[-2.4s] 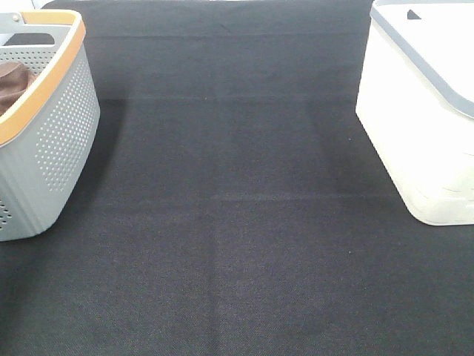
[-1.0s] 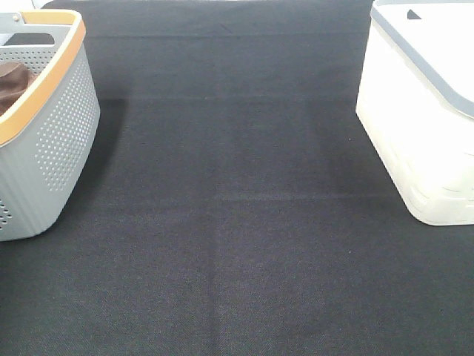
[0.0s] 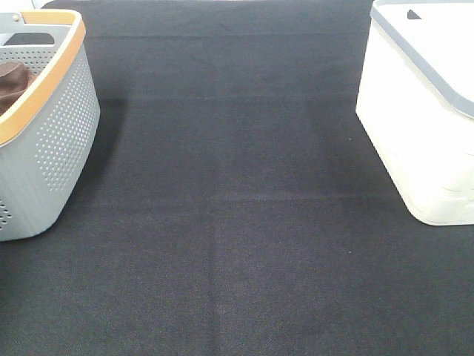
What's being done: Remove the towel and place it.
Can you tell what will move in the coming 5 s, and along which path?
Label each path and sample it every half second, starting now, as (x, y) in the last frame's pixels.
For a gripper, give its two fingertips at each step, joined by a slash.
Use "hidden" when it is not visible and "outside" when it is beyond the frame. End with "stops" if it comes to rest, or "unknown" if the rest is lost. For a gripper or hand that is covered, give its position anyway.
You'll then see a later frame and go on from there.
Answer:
brown towel: (10, 86) (10, 86) (10, 77) (10, 67) (23, 42) (63, 28) (115, 23) (165, 34) (236, 60) (209, 60) (262, 72)
right gripper: outside outside outside outside outside outside outside (399, 49)/(400, 67) (305, 44)/(308, 61) (288, 51)/(291, 68) (288, 49)/(291, 66)

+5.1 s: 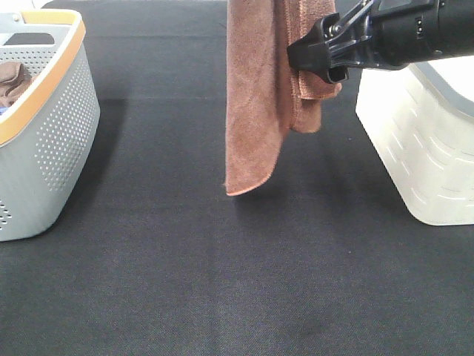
brown towel: (270, 74) (245, 69) (247, 68) (238, 67) (246, 80) (246, 79) (246, 83) (246, 87) (241, 87) (243, 87) (252, 89)
right gripper: (288, 49)/(291, 66) (285, 53)/(288, 70) (265, 66)/(270, 84) (233, 74)/(241, 92) (236, 71)/(243, 89) (244, 79)/(251, 97) (264, 73)/(270, 92) (283, 68)/(289, 87) (294, 61)/(298, 78) (303, 52)/(306, 67) (312, 39)/(311, 55)

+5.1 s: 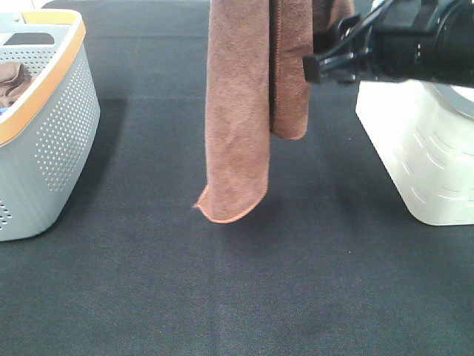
brown towel: (255, 89) (252, 99) (223, 84) (208, 98) (218, 86) (233, 66) (246, 52) (248, 81) (250, 108) (242, 131) (233, 158)
left gripper: outside outside outside outside outside outside outside outside (134, 115)/(140, 115) (123, 142)/(129, 142) (104, 186)/(111, 185)
right gripper: (314, 36)/(313, 52) (313, 18)/(313, 28) (328, 4)/(333, 8) (292, 1)/(298, 6) outside outside outside outside (331, 98)/(336, 98) (333, 137)/(339, 137) (331, 181)/(337, 181)

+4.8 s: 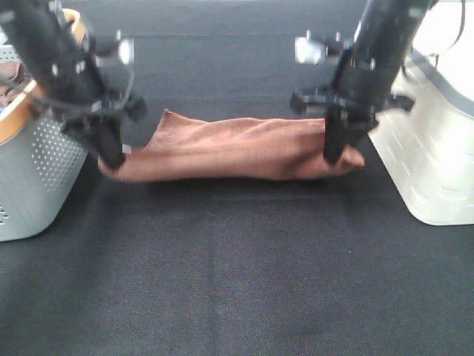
brown towel: (234, 148) (233, 172) (247, 190) stops
left gripper: (111, 167)/(118, 166) (94, 212)/(103, 211) (68, 213)/(108, 220) (92, 108)/(136, 113) outside outside outside outside outside outside outside
right gripper: (329, 162)/(335, 162) (333, 207)/(342, 207) (313, 208)/(370, 207) (330, 126)/(391, 129) (398, 33)/(470, 42) outside outside outside outside outside outside

